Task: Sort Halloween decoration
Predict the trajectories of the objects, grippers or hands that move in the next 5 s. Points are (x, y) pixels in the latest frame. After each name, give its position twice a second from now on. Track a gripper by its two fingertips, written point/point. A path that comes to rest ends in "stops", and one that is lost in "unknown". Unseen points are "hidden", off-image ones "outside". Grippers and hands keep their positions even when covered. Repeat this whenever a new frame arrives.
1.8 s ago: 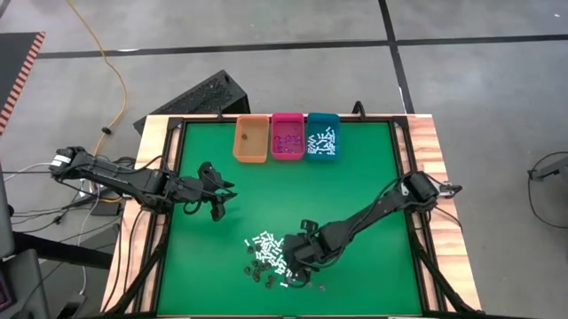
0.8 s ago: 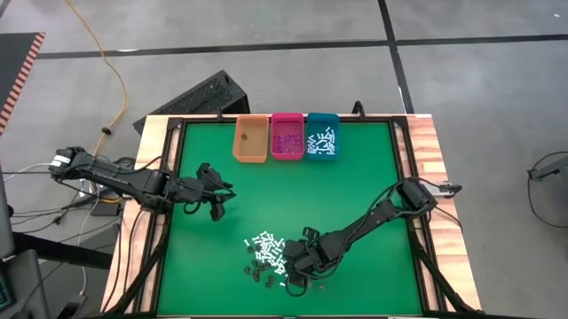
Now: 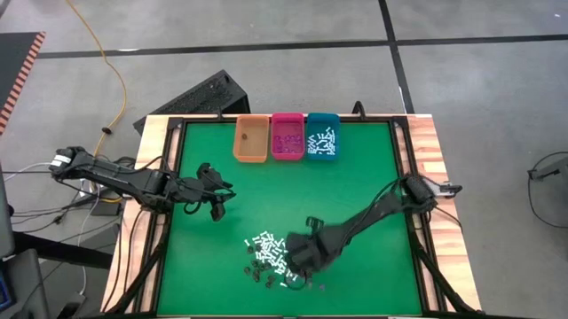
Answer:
robot's right gripper: (299, 243)/(299, 243) (313, 160)/(313, 160) (324, 132)/(325, 131) (316, 144)/(322, 135) (302, 226)/(302, 215) (304, 267)/(303, 257) (304, 264)/(303, 255) (303, 263)/(302, 260) (304, 251)/(304, 251) (310, 258)/(317, 251) (311, 264)/(318, 257)

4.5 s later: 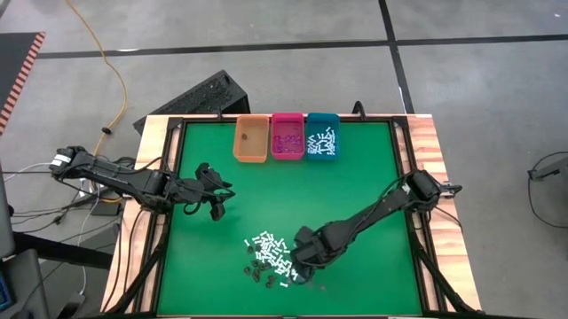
robot's right gripper: (310, 258)/(317, 251) (311, 264)/(318, 257) (311, 254)/(311, 253) (316, 217)/(316, 217) (327, 142)/(327, 142) (323, 138)/(330, 132) (298, 210)/(302, 200) (299, 260)/(302, 249) (305, 268)/(309, 257) (306, 271)/(309, 261) (309, 266)/(309, 264)

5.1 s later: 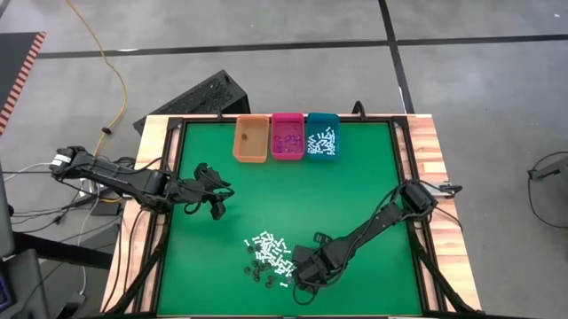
robot's right gripper: (309, 264)/(309, 264) (311, 220)/(311, 219) (321, 137)/(322, 136) (323, 136)/(327, 132) (302, 181)/(306, 171) (289, 251)/(291, 240) (295, 260)/(297, 251) (300, 262)/(302, 253) (296, 263)/(299, 254) (295, 268)/(298, 258) (296, 262)/(298, 258)

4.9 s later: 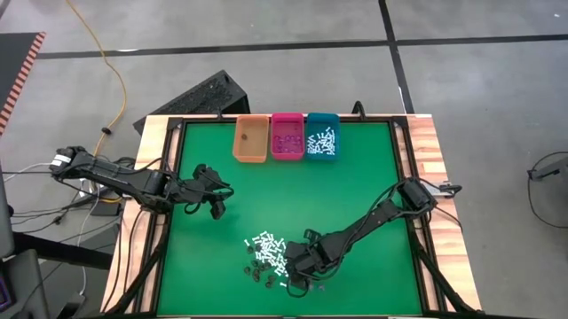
robot's right gripper: (296, 264)/(298, 258) (306, 253)/(306, 251) (318, 261)/(316, 257) (316, 263)/(311, 253) (317, 262)/(312, 253) (315, 254)/(315, 254) (316, 233)/(316, 233) (319, 155)/(319, 153) (324, 137)/(326, 132) (300, 182)/(300, 173) (281, 228)/(284, 218)

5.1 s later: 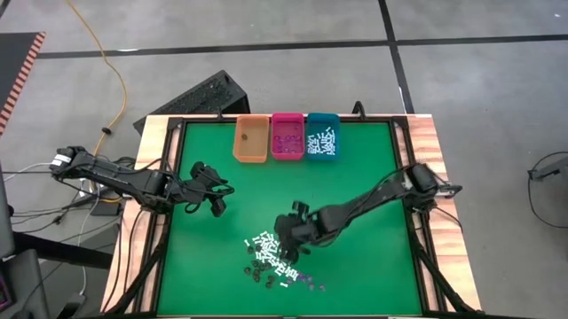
robot's right gripper: (279, 234)/(282, 225) (279, 243)/(285, 235) (287, 246)/(292, 238) (303, 248)/(303, 238) (301, 239)/(296, 230) (300, 246)/(294, 238) (300, 246)/(297, 243) (296, 241)/(296, 241) (302, 226)/(302, 222) (296, 241)/(297, 229) (299, 242)/(301, 233)

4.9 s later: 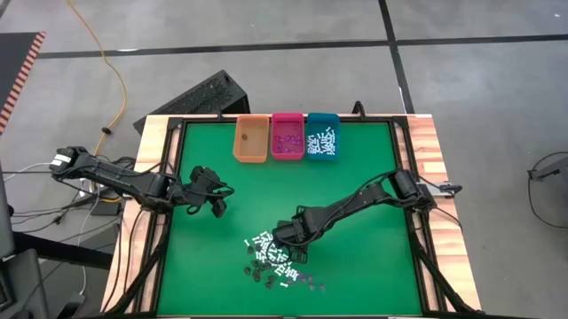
small white toy bone: hidden hidden (280, 241) (280, 241) (280, 241) (280, 241) hidden hidden hidden hidden (284, 225)
robot's right gripper: (297, 242)/(299, 232) (300, 237)/(300, 236) (300, 222)/(300, 222) (317, 153)/(317, 153) (316, 135)/(321, 128) (279, 194)/(281, 184) (279, 241)/(278, 232) (283, 244)/(280, 236) (282, 241)/(280, 237) (282, 239)/(282, 239) (292, 205)/(292, 205)

